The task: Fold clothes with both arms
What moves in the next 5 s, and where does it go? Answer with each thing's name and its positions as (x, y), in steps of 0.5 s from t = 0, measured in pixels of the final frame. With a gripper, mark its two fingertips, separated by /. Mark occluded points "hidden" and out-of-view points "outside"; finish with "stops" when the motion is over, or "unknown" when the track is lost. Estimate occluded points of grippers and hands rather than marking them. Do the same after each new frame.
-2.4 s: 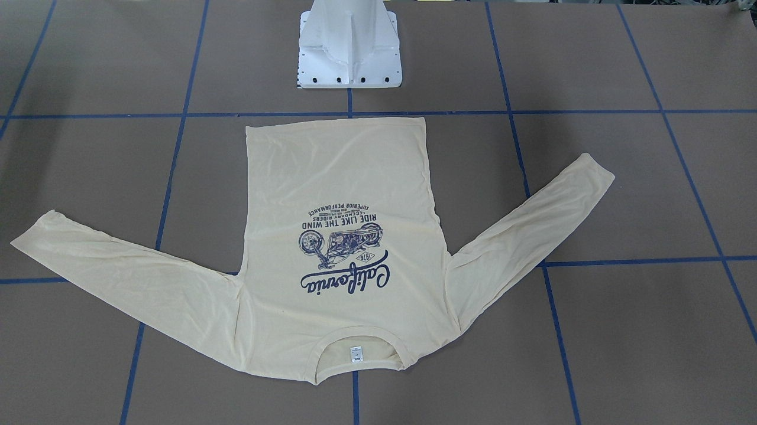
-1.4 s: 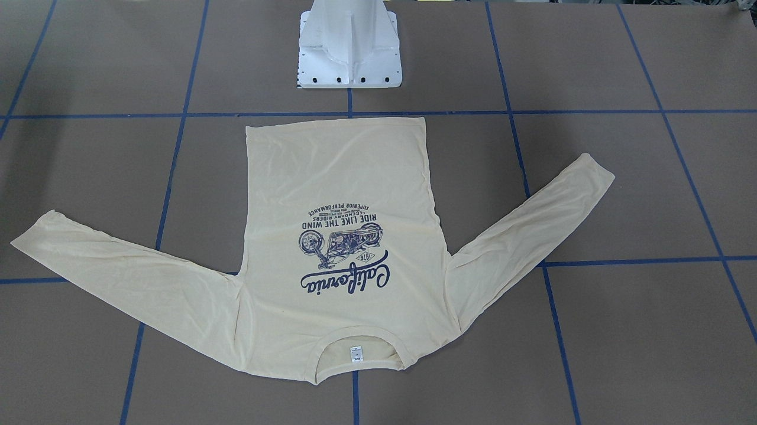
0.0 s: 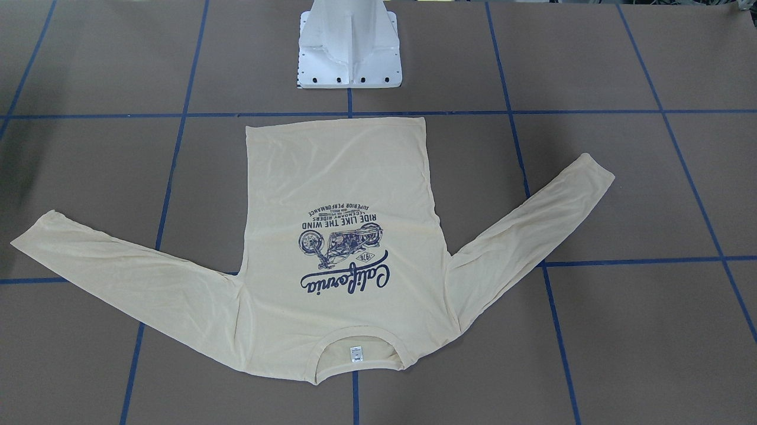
cream long-sleeve printed shirt: (330, 257) (330, 257) (330, 257) (330, 257) (330, 257) (331, 257) (333, 257) (340, 257) (348, 256) (357, 255) (358, 255)
robot's right gripper: outside (26, 224)/outside (43, 230)/outside (43, 232)/(2, 242) (42, 234)/(15, 241) (34, 240)/(34, 241) (58, 237)/(57, 237) (120, 233)/(119, 233) (207, 227)/(207, 228) (346, 249)/(345, 249) (388, 266)/(387, 266)

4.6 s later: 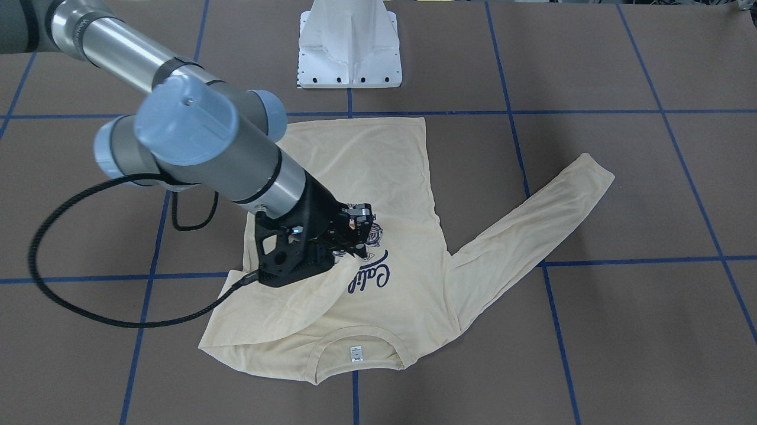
robot's left gripper: outside outside outside outside outside (750, 218)/(712, 211) (679, 210)/(644, 209) (646, 188)/(611, 190) (633, 173)/(598, 177) (617, 163)/(583, 167) (607, 161)/(574, 165)
robot's right gripper: (360, 254)/(359, 254) (391, 266)/(390, 267) (405, 266)/(404, 267) (435, 264)/(399, 269) (418, 263)/(370, 264) (350, 247)/(302, 245) (260, 224)/(210, 227) (206, 207)/(155, 215) (192, 192)/(143, 200) stops

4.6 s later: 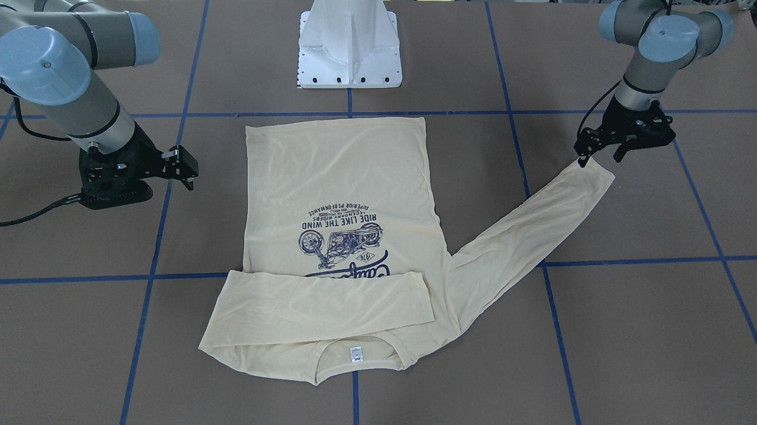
cream long-sleeve printed shirt: (358, 255) (358, 255) (358, 255) (358, 255) (358, 255) (358, 255) (358, 255) (356, 256) (351, 256) (344, 256) (339, 256)
robot's left gripper: (615, 162)/(581, 166) (607, 161)/(574, 165) (607, 162)/(575, 166) (606, 164)/(574, 168) (601, 167)/(577, 170) (588, 169)/(585, 169) (576, 162)/(575, 162) (557, 171)/(556, 171) (508, 205)/(506, 205) (407, 204)/(406, 204) (323, 207)/(322, 207)
robot's right gripper: (190, 187)/(141, 196) (190, 187)/(140, 196) (189, 187)/(140, 195) (189, 187)/(140, 196) (188, 187)/(139, 196) (187, 188)/(137, 196) (182, 188)/(133, 196) (169, 180)/(119, 187) (158, 173)/(109, 178) stops

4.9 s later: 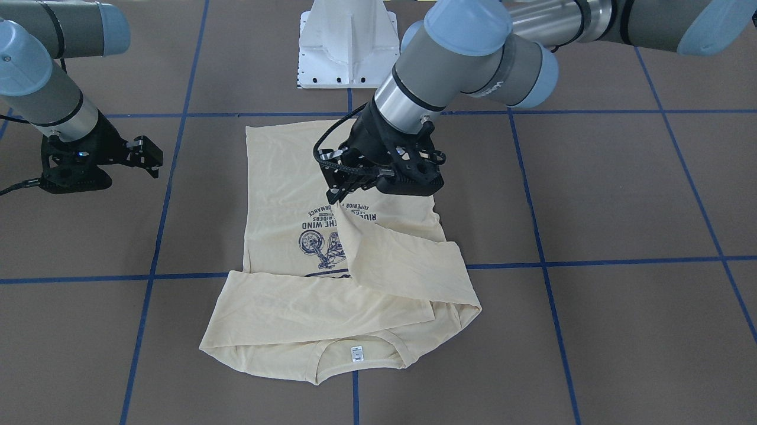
robot's left gripper: (333, 201)/(332, 201) (312, 228)/(311, 228) (296, 237)/(295, 237) (286, 228)/(253, 218) (301, 230)/(259, 216) (370, 204)/(329, 193) (422, 163)/(382, 152) (449, 158)/(410, 148) (455, 157)/(416, 147) stops
robot's right gripper: (156, 174)/(106, 179) (155, 177)/(106, 181) (156, 179)/(107, 183) (157, 179)/(108, 183) (166, 179)/(118, 185) (214, 163)/(172, 170) (251, 148)/(213, 153) (261, 140)/(224, 145) (263, 133)/(226, 139) (269, 129)/(235, 133) (268, 129)/(243, 132)

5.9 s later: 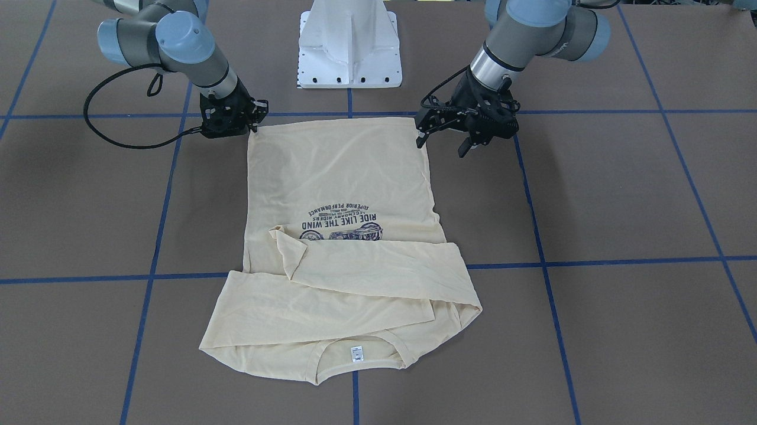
robot's left gripper: (457, 156)/(419, 147) (464, 156)/(426, 149) (455, 136)/(420, 134) (430, 111)/(398, 113) (425, 114)/(399, 115) (430, 120)/(404, 123) (433, 123)/(408, 126) (431, 122)/(408, 125) (429, 122)/(407, 124) (427, 123)/(408, 125) (421, 124)/(413, 125)

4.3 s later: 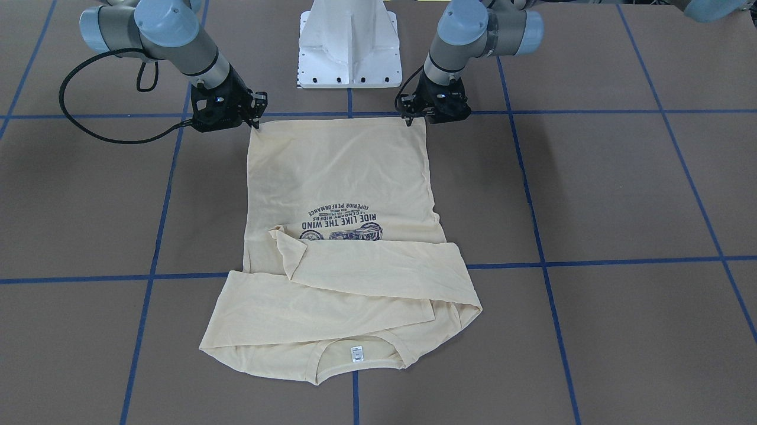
cream long-sleeve printed shirt: (339, 256) (339, 256) (339, 256) (339, 253) (338, 248) (336, 221) (336, 207) (338, 226) (341, 245) stops
robot's left gripper: (428, 122)/(407, 125) (425, 123)/(410, 125) (418, 124)/(416, 125) (418, 120)/(418, 120) (417, 102)/(417, 102) (410, 65)/(409, 65) (416, 80)/(416, 80) (449, 115)/(449, 115) (470, 163)/(470, 163) (472, 216)/(471, 216) (458, 251)/(458, 251)
robot's right gripper: (257, 126)/(256, 127) (256, 127)/(256, 127) (255, 127)/(254, 127) (254, 125)/(253, 125) (243, 106)/(242, 106) (238, 75)/(237, 75) (241, 91)/(240, 91) (228, 139)/(227, 139) (215, 203)/(214, 203) (228, 259)/(227, 259) (239, 280)/(238, 280)

